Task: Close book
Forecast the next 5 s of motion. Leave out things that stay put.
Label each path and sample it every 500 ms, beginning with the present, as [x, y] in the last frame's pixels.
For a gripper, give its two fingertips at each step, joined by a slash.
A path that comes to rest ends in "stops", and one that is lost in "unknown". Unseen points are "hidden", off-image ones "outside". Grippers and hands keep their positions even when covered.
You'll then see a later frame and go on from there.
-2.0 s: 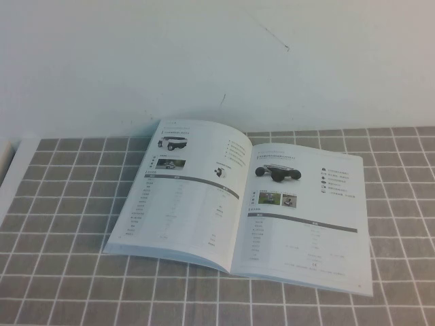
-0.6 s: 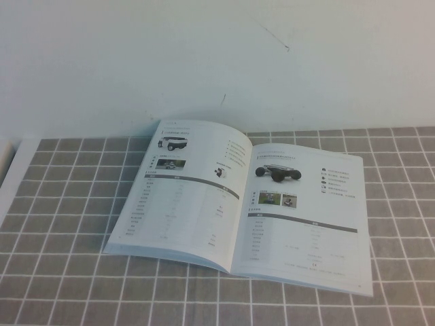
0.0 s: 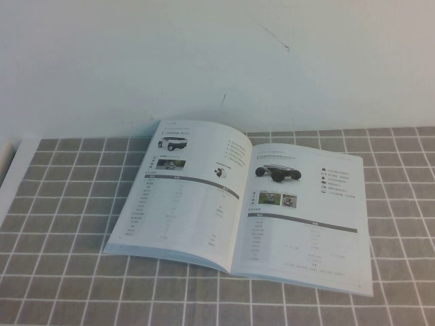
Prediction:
left gripper: outside outside outside outside outside outside [68, 231]/[70, 245] [126, 180]/[125, 192] [133, 174]/[121, 194] [132, 188]/[120, 208] [140, 188]/[126, 209]
right gripper: outside outside outside outside outside outside [366, 209]/[369, 220] [326, 224]/[332, 233] [328, 232]/[333, 240] stops

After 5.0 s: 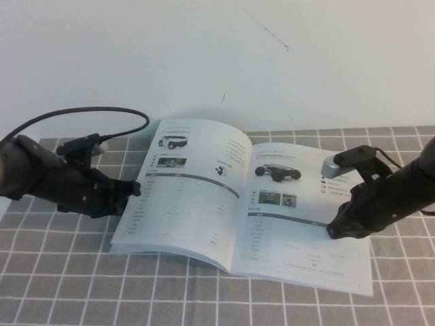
left gripper: [140, 188]/[126, 209] [145, 180]/[132, 195] [142, 182]/[129, 195] [134, 189]/[120, 204] [147, 191]/[131, 205] [159, 186]/[145, 202] [177, 170]/[162, 188] [233, 169]/[222, 189] [257, 171]/[247, 188] [258, 175]/[248, 185] [253, 177]/[245, 186]
right gripper: [327, 228]/[332, 238] [326, 229]/[332, 239] [326, 229]/[332, 239] [327, 229]/[332, 238] [327, 228]/[332, 238] [326, 228]/[332, 238] [326, 228]/[332, 238] [335, 189]/[340, 199] [323, 156]/[327, 166] [297, 126]/[300, 137] [292, 146]/[296, 156]

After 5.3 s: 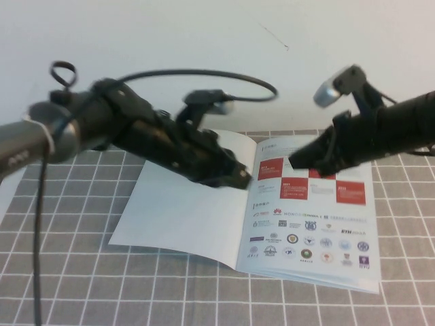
white softcover book: [247, 207] [247, 207] [247, 207] [251, 203] [263, 197] [287, 205] [311, 213] [311, 215] stops
left gripper: [250, 179]/[243, 186] [155, 161]/[144, 186] [137, 173]/[120, 202] [140, 170]/[120, 200] [172, 162]/[152, 193] [220, 169]/[211, 197] [268, 177]/[269, 200] [186, 182]/[186, 223] [104, 187]/[102, 245] [53, 205]/[50, 275] outside
right gripper: [290, 158]/[294, 168] [312, 202]/[318, 210] [311, 211]/[318, 219] [310, 220]/[317, 228] [317, 211]/[324, 219] [354, 166]/[361, 176] [391, 122]/[398, 132] outside outside outside outside

